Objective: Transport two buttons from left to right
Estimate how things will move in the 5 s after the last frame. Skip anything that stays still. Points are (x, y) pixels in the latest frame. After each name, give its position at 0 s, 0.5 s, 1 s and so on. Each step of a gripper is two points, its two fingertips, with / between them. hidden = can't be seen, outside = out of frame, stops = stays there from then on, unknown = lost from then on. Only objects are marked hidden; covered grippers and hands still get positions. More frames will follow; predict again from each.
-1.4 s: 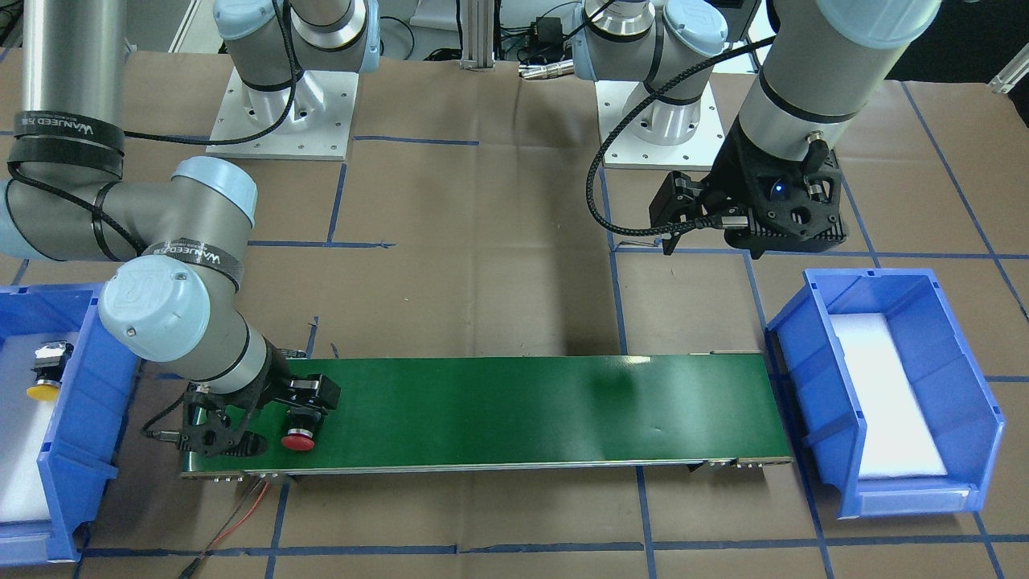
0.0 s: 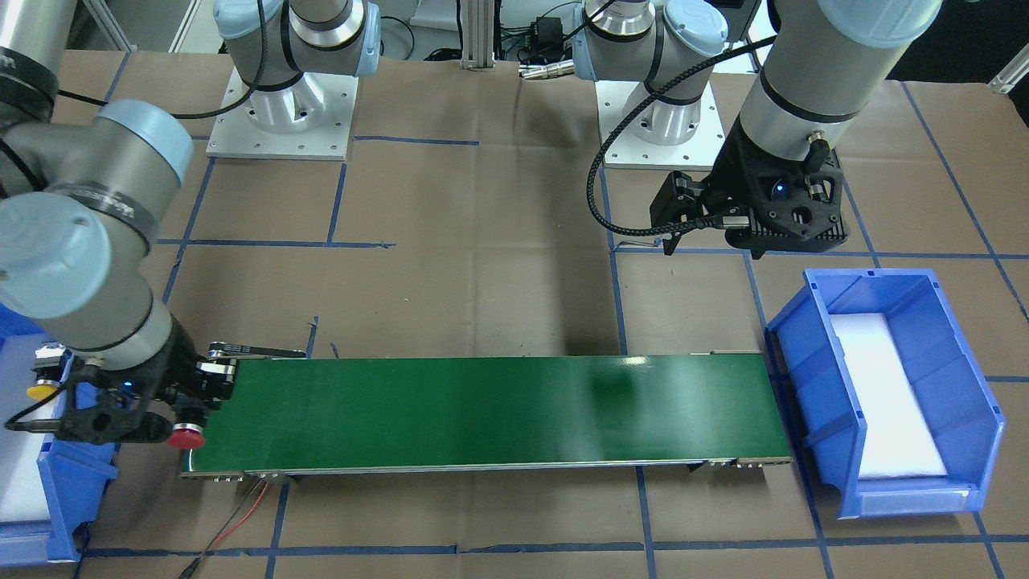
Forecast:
red push button: (190, 426) hidden hidden hidden hidden (19, 444) (21, 445) stops
robot's right gripper: (207, 402)/(173, 401) (5, 386)/outside outside (13, 427)/outside (25, 430)/outside (36, 425)/(4, 428) (37, 428)/(6, 431) (41, 431)/(5, 434) (44, 434)/outside outside outside

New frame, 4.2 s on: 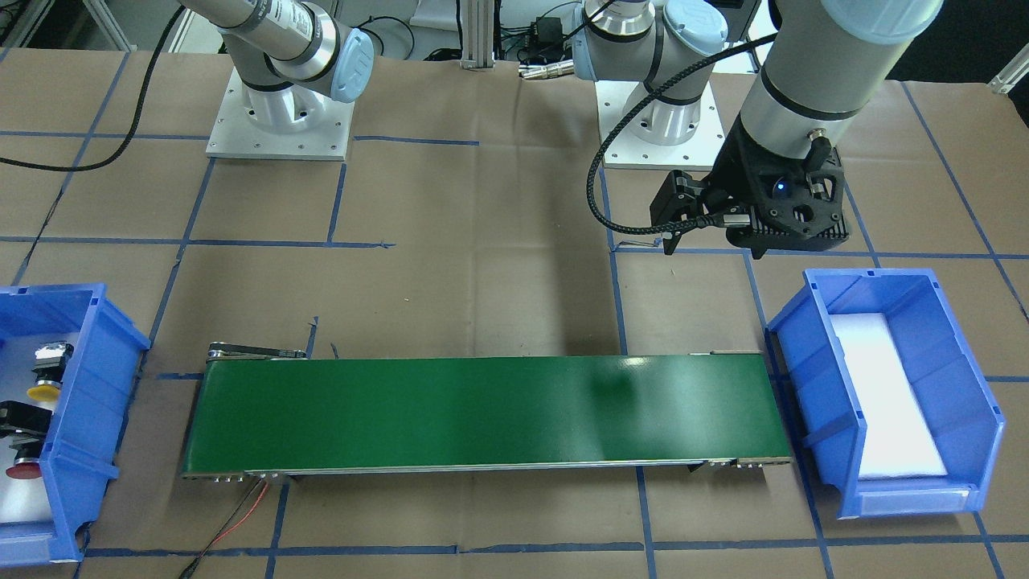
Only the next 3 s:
robot's right gripper: (27, 431)/outside outside (3, 336)/outside (234, 261)/(144, 258) (302, 217)/(216, 214) (302, 199)/(216, 196) (302, 196)/(215, 194)

